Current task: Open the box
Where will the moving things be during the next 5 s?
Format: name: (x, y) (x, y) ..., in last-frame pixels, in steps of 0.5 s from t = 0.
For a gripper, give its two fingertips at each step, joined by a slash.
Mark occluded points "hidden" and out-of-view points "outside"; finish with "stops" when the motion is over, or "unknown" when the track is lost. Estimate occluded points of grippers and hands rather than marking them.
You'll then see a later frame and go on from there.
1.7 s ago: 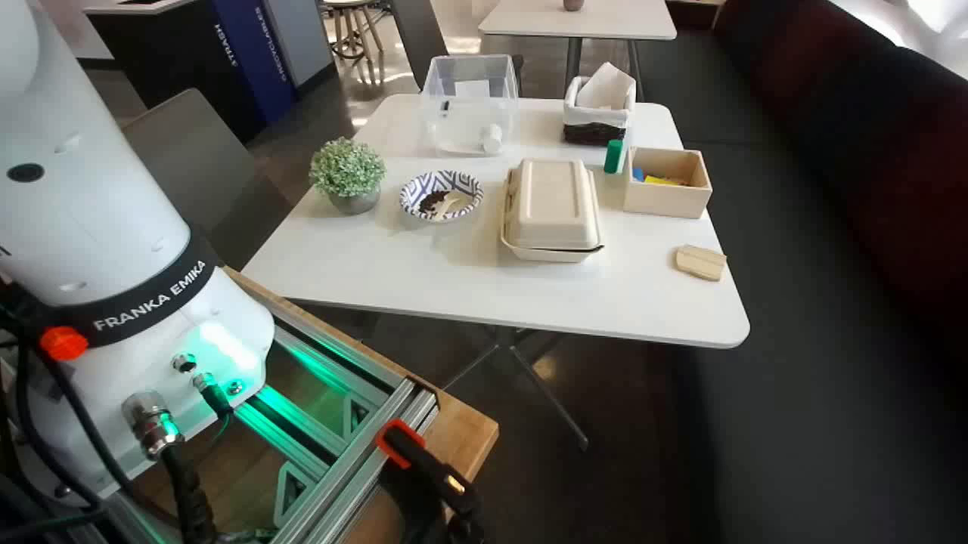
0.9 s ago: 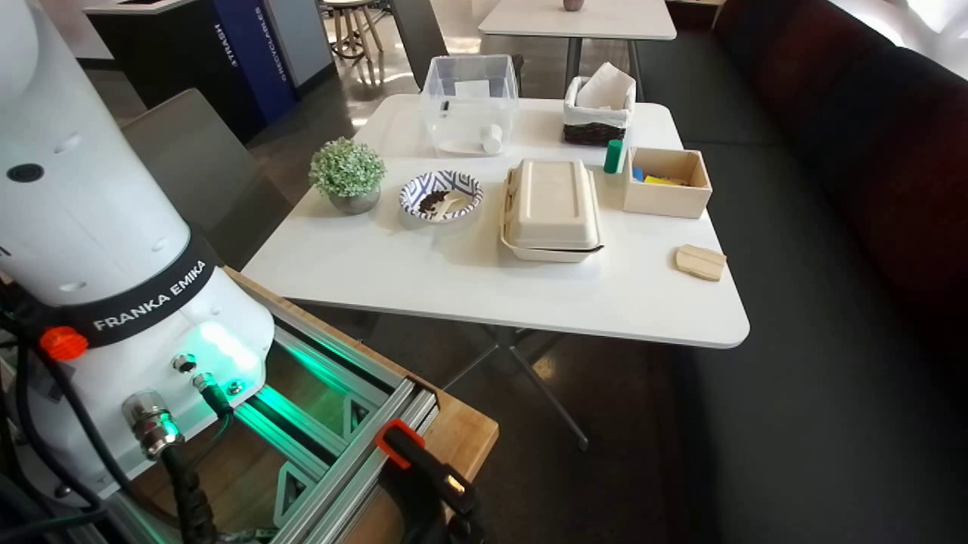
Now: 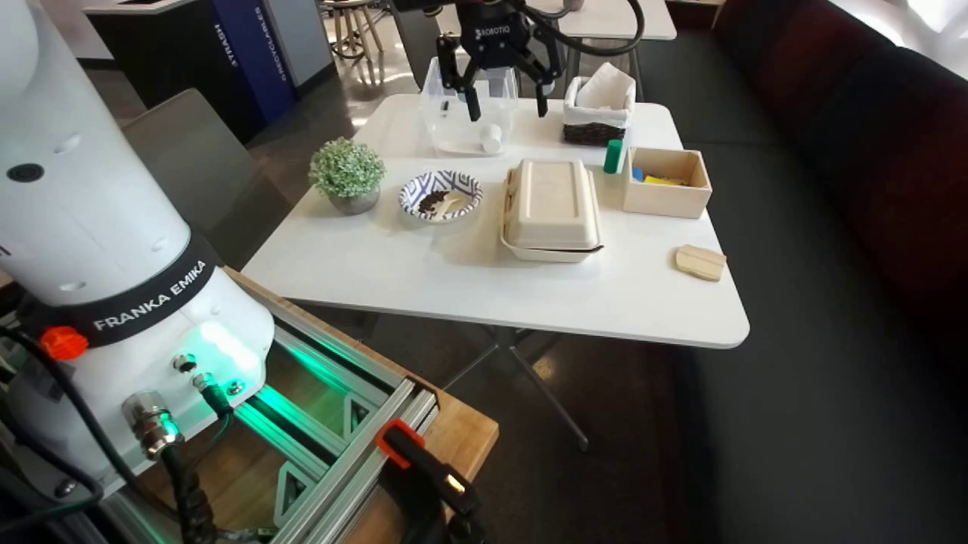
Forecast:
beige clamshell takeout box: (551, 210) (551, 210) (551, 210) (551, 210) (551, 210) (551, 210) (551, 210) (553, 210) (561, 207) (568, 204) (569, 202)
gripper: (542, 113)/(479, 119) (545, 101)/(483, 108) (540, 127)/(481, 132) (551, 159)/(495, 166) (563, 173)/(508, 181) (562, 172)/(507, 180) (564, 178)/(511, 186) (564, 189)/(513, 197) (565, 191)/(528, 198) (565, 186)/(532, 193) (571, 171)/(527, 181)

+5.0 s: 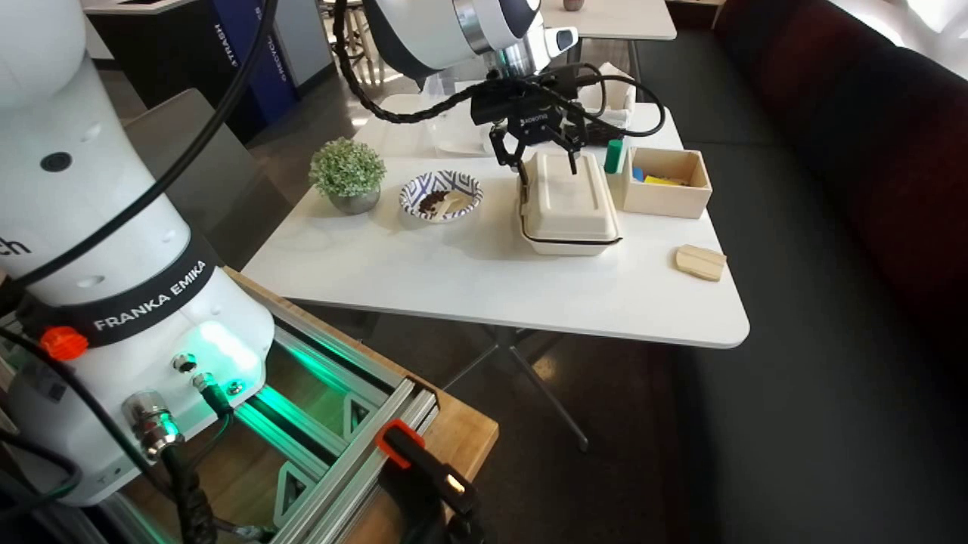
beige clamshell takeout box: (569, 202) (569, 202) (569, 202) (569, 202) (572, 202) (579, 201) (587, 199) (596, 196) (604, 193) (612, 194) (619, 195)
gripper: (571, 171)/(527, 181) (546, 174)/(513, 182) (531, 179)/(519, 182) (518, 187)/(518, 187) (519, 196)/(518, 196) (525, 199)/(525, 199) (543, 191)/(543, 192) (561, 177)/(560, 178) (575, 160)/(575, 161) (598, 149)/(597, 149) (628, 139)/(627, 139)

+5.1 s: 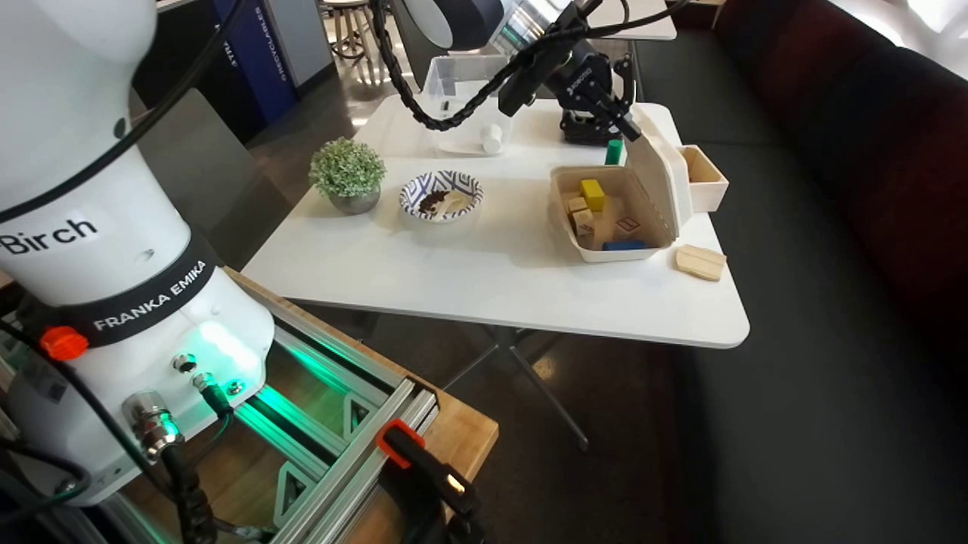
beige clamshell takeout box: (620, 195) (624, 195) (624, 195) (622, 195) (619, 195) (615, 196) (611, 195) (602, 191) (584, 187) (565, 184) (558, 182)
gripper: (634, 135)/(634, 136) (650, 135)/(650, 136) (675, 132)/(675, 132) (673, 145)/(673, 145) (632, 180)/(632, 181) (608, 213)/(607, 213) (592, 230)/(591, 230) (582, 239)/(582, 240) (565, 235)/(565, 235) (542, 231)/(542, 231) (512, 225)/(512, 225)

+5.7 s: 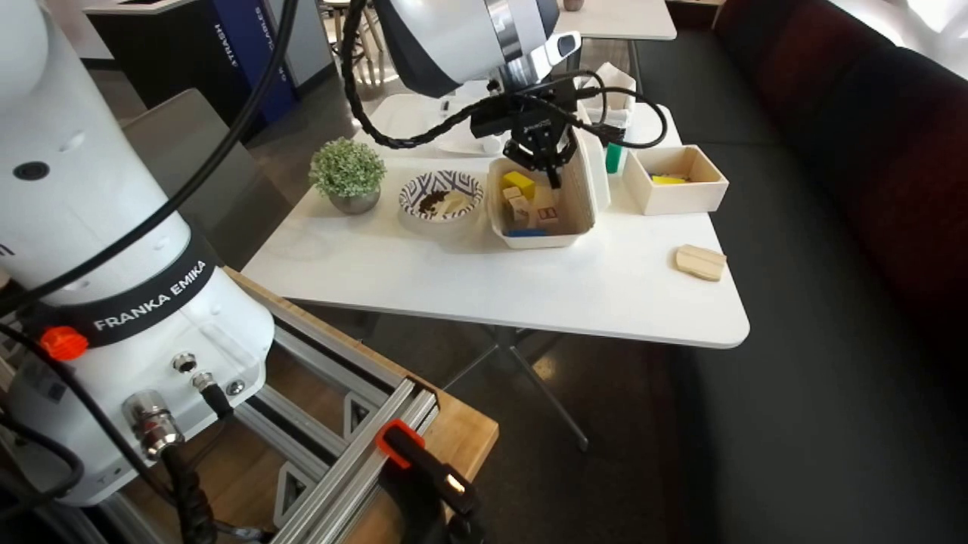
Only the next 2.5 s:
beige clamshell takeout box: (549, 180) (550, 174) (549, 172) (563, 180) (578, 188) (591, 195)
gripper: (556, 184)/(556, 184) (580, 160)/(579, 160) (581, 167)/(581, 167) (585, 187)/(584, 187) (566, 191)/(566, 191) (503, 177)/(481, 178)

